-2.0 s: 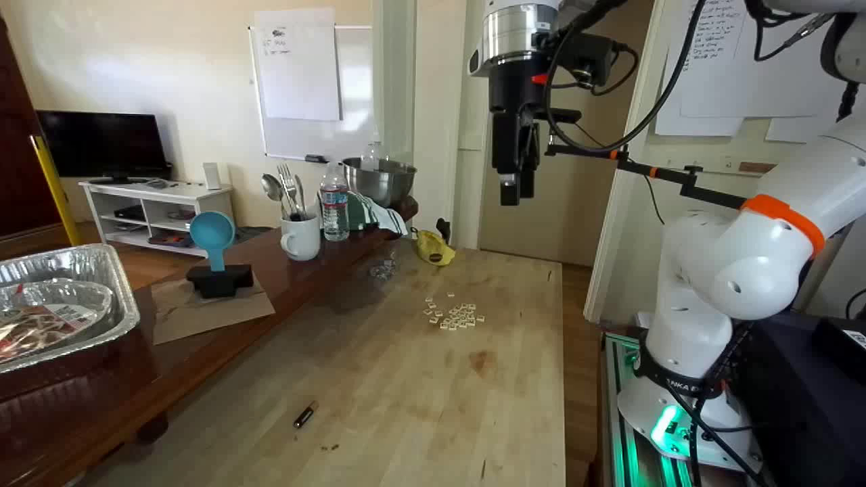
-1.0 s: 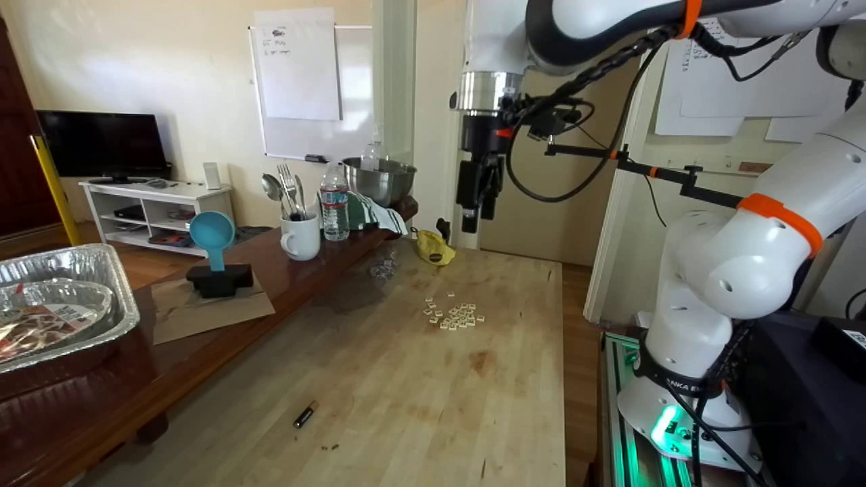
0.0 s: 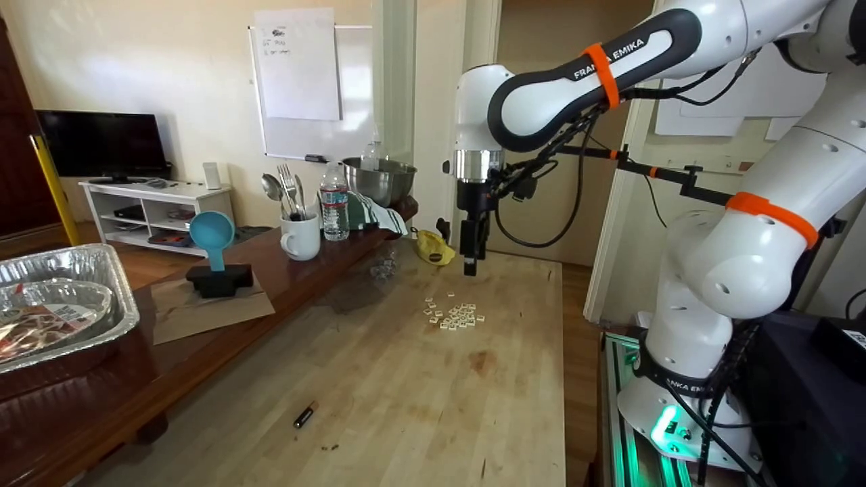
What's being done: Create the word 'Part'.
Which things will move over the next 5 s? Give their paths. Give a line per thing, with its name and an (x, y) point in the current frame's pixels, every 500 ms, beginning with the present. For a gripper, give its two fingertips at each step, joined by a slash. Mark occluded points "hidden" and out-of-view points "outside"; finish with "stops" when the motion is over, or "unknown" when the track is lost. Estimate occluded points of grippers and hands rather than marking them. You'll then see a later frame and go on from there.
gripper: (480, 260)/(472, 275) (475, 267)/(469, 287) (457, 300)/(454, 308) (446, 313)/(446, 313) (442, 313)/(442, 314) (435, 312)/(435, 312) (433, 317)/(433, 318) (426, 319)/(426, 319) (420, 325)/(420, 325) (422, 319)/(421, 319) (435, 316)/(435, 316)

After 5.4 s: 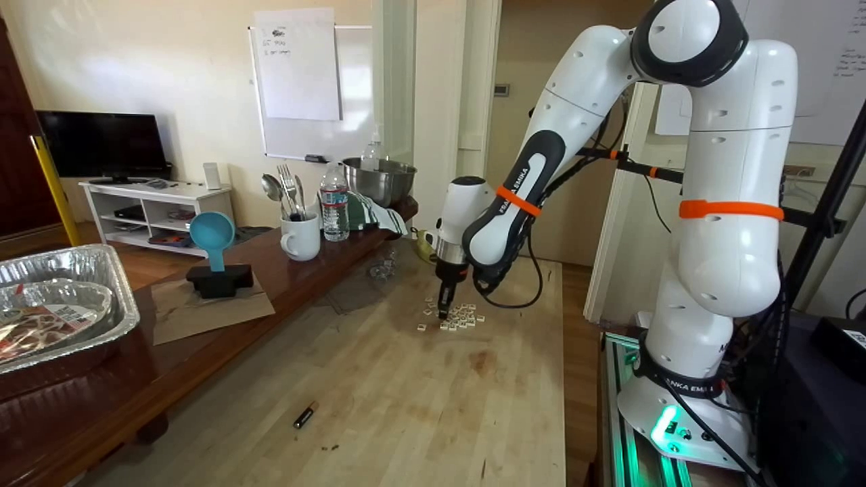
cream letter tile: (447, 321) (446, 321) (438, 321) (434, 322) (429, 323) stops
gripper: (443, 317)/(443, 317) (447, 320)/(447, 320) (439, 318)/(439, 318) (432, 318)/(432, 318) (427, 319)/(427, 319) (425, 320)/(425, 320) (422, 322)/(422, 322) (421, 322)/(421, 323) (422, 324)/(423, 324) (426, 318)/(426, 318) (445, 311)/(445, 311)

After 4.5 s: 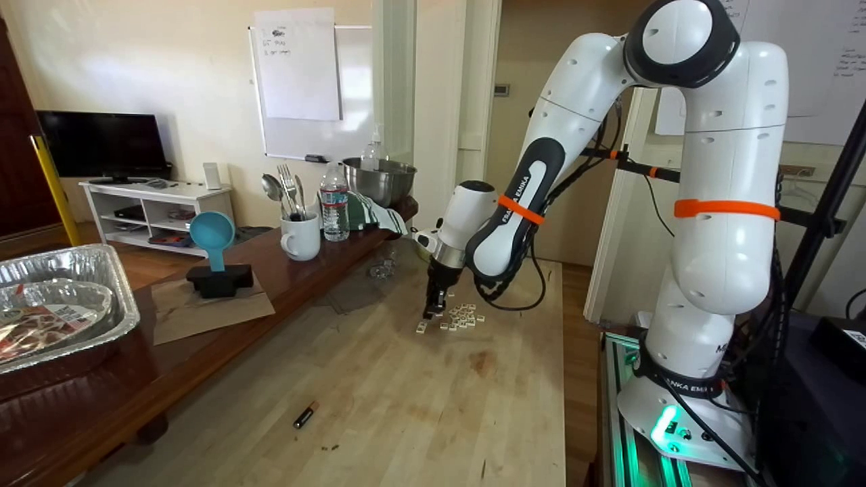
cream letter tile: (455, 319) (455, 319) (455, 319) (454, 319) (447, 319) (440, 319) (432, 319) stops
gripper: (427, 317)/(427, 318) (446, 311)/(446, 311) (452, 311)/(451, 311) (454, 316)/(454, 316) (448, 317)/(448, 317) (440, 317)/(440, 317) (432, 317)/(432, 317) (429, 316)/(429, 317) (424, 310)/(424, 311) (432, 310)/(432, 310) (429, 317)/(429, 317)

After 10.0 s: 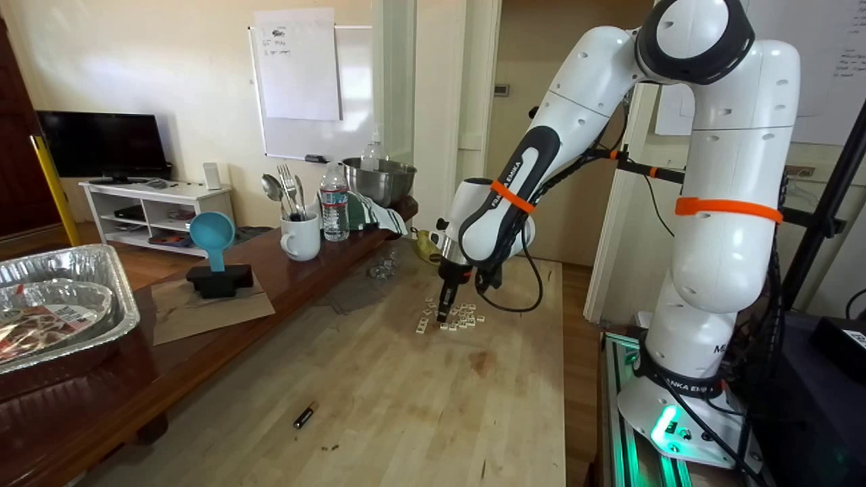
cream letter tile: (444, 326) (444, 326) (441, 321) (433, 317) (424, 312) (417, 310) (417, 312) (420, 315) stops
cream letter tile: (428, 313) (428, 313) (428, 313) (422, 310) (415, 308) stops
gripper: (441, 320)/(441, 321) (442, 323)/(442, 323) (441, 317)/(441, 317) (435, 312)/(435, 312) (426, 309)/(425, 309) (418, 306)/(418, 306) (418, 308)/(418, 308) (421, 312)/(420, 312) stops

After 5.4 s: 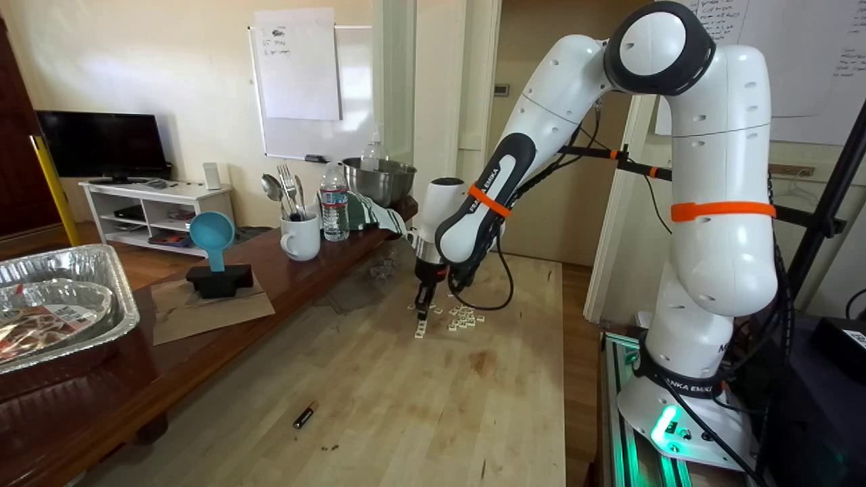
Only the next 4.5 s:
gripper: (422, 318)/(422, 318) (421, 320)/(421, 320) (422, 321)/(422, 322) (422, 318)/(422, 318) (423, 313)/(420, 320) (429, 306)/(423, 325) stops

